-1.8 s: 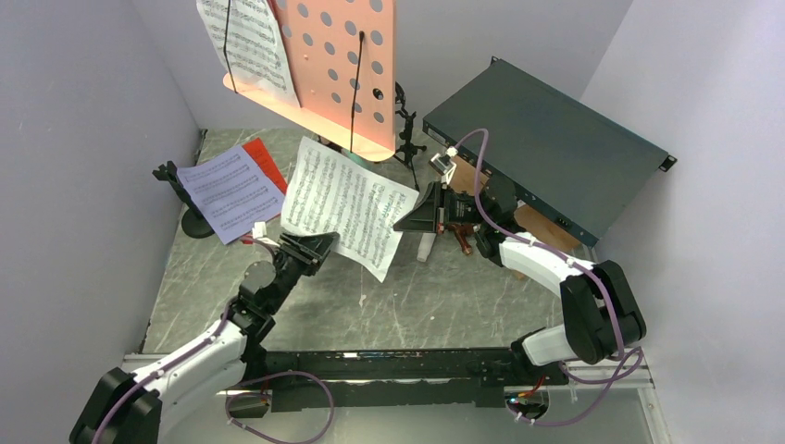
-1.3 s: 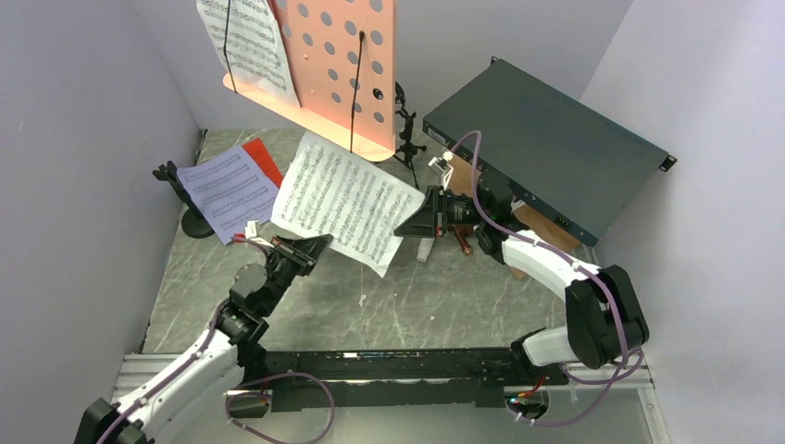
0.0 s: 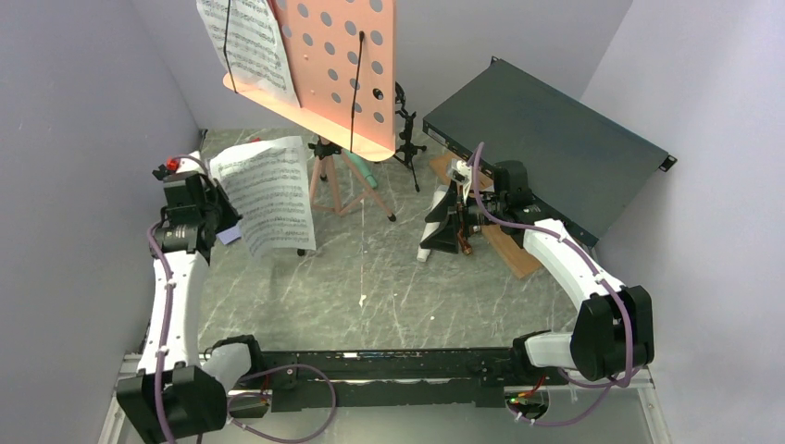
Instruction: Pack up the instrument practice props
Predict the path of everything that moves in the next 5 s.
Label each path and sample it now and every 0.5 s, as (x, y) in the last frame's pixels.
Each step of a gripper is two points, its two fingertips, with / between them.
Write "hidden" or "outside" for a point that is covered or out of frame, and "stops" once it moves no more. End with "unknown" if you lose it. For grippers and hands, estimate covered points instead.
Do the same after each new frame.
white sheet music page: (266, 196) (239, 167) (233, 182) (244, 194) (254, 198) (253, 198) (250, 201) (249, 202) (249, 200) (250, 196) (250, 192)
robot's left gripper: (235, 211)/(235, 211) (219, 189)/(219, 189) (215, 183)/(215, 183) (218, 191)/(218, 191) (226, 193)/(226, 193) (217, 196)/(222, 195) (210, 210)/(225, 204) (200, 208)/(235, 195) (220, 236)/(245, 222) (222, 239)/(241, 228) (229, 221)/(229, 221)

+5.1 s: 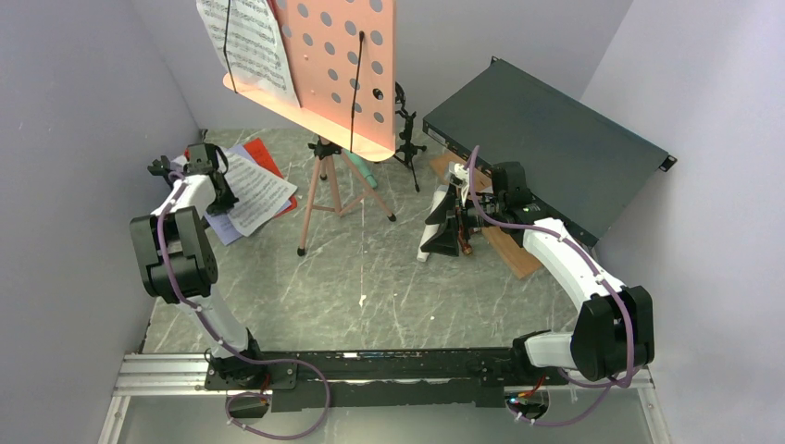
robot's left gripper: (226, 212)/(226, 212) (215, 205)/(224, 201) (209, 210)/(241, 194) (230, 188)/(258, 175) (227, 95)/(257, 90) (253, 57)/(293, 54) (242, 30)/(280, 26) (245, 22)/(279, 17) (244, 11)/(270, 6) (249, 8)/(265, 6) (253, 15)/(265, 14)

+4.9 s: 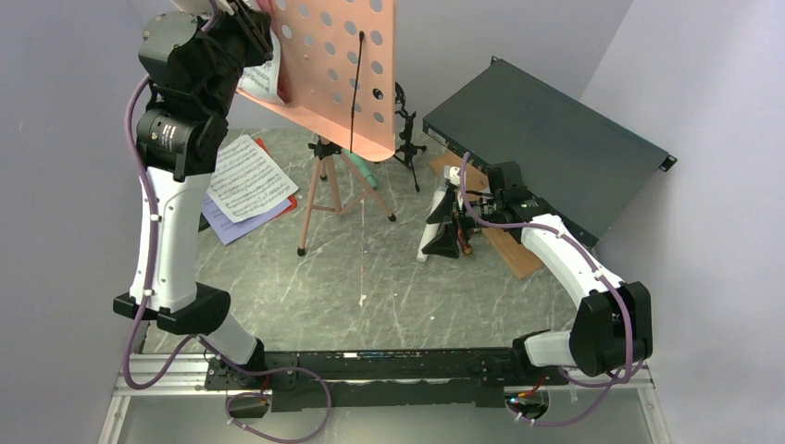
white sheet music page: (245, 40) (245, 41) (248, 40) (256, 43) (268, 39) (272, 28) (255, 36) (212, 74) (267, 170) (306, 224) (338, 256)
pink sheet music page: (251, 40) (253, 40) (257, 41) (265, 44) (265, 49) (262, 50) (260, 50) (250, 42) (244, 43) stops
robot's left gripper: (256, 16)/(267, 14) (253, 14)/(253, 14) (262, 31)/(262, 31) (257, 25)/(257, 25) outside outside outside (220, 60)/(220, 60) (273, 156)/(273, 156) (321, 229)/(321, 229) (338, 240)/(338, 240)
robot's right gripper: (423, 249)/(427, 221) (423, 249)/(427, 221) (423, 249)/(427, 222) (422, 250)/(426, 222) (422, 250)/(426, 222) (422, 250)/(426, 222) (422, 251)/(426, 223) (421, 250)/(424, 222) (426, 261)/(424, 229) (422, 289)/(413, 255) (413, 308)/(400, 273)

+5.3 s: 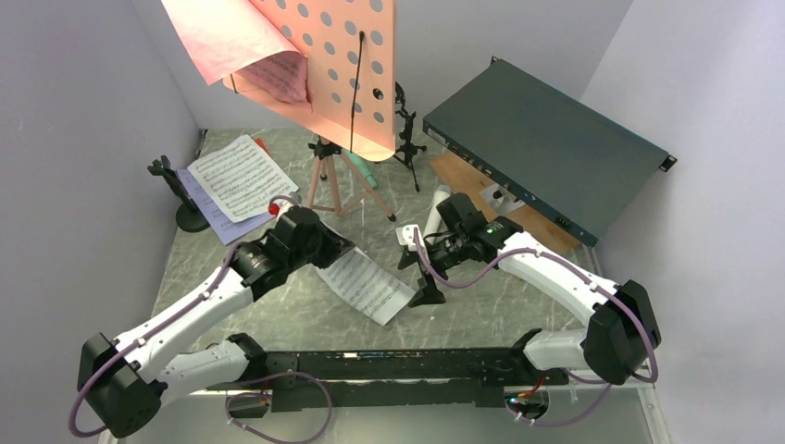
white sheet music page: (356, 274) (363, 277) (365, 279) (370, 269) (374, 261) (374, 260) (371, 253) (367, 247) (365, 243) (364, 238) (362, 234)
robot's left gripper: (351, 243)/(351, 243) (362, 240)/(362, 240) (358, 242)/(369, 230) (336, 259)/(361, 260) (328, 273)/(353, 280) (339, 269)/(361, 276) (339, 253)/(356, 263) (348, 256)/(351, 259) (342, 252)/(351, 259) stops
robot's right gripper: (408, 305)/(398, 269) (391, 285)/(391, 268) (388, 276)/(388, 275) (403, 266)/(403, 265) (415, 258)/(415, 257) (416, 259)/(416, 259) (413, 256)/(413, 256) (412, 252)/(412, 251) (410, 246)/(410, 246) (410, 242)/(410, 242) (411, 237)/(411, 237)

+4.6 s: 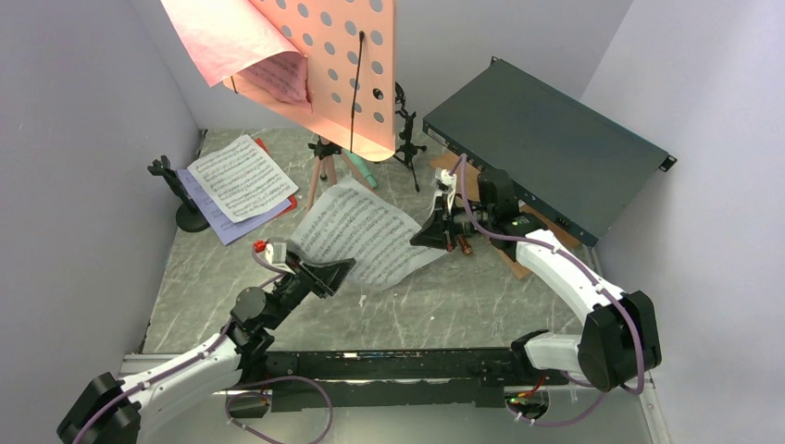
white sheet music page: (363, 237) (361, 233) (358, 235) (341, 232) (255, 218) (254, 183) (245, 174) (244, 169) (249, 180) (250, 196) (248, 194)
robot's left gripper: (345, 252)/(353, 259) (344, 251)/(349, 255) (344, 254)/(344, 254) (328, 252)/(328, 252) (254, 236)/(254, 236) (247, 207)/(247, 207) (224, 187)/(224, 187) (243, 166)/(243, 166) (235, 191)/(235, 191) (216, 193)/(222, 189) (196, 198)/(223, 184)
robot's right gripper: (411, 240)/(411, 240) (410, 237)/(410, 237) (410, 239)/(410, 238) (410, 253)/(411, 243) (412, 260)/(412, 243) stops

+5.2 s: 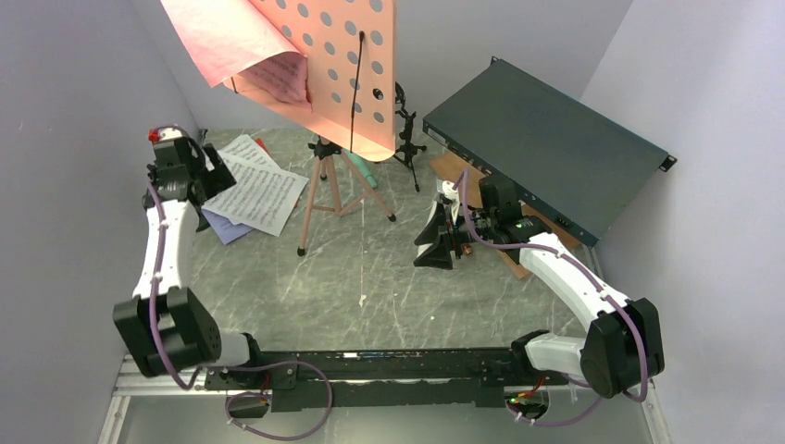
robot's left gripper: (192, 197)/(226, 180) (230, 203)/(261, 192) (247, 191)/(275, 192) (246, 145)/(261, 148) (240, 107)/(242, 107) (234, 88)/(235, 80) (229, 66)/(234, 53) (221, 50)/(224, 41) (220, 45)/(221, 43) (216, 30)/(216, 30) (199, 13)/(199, 13)

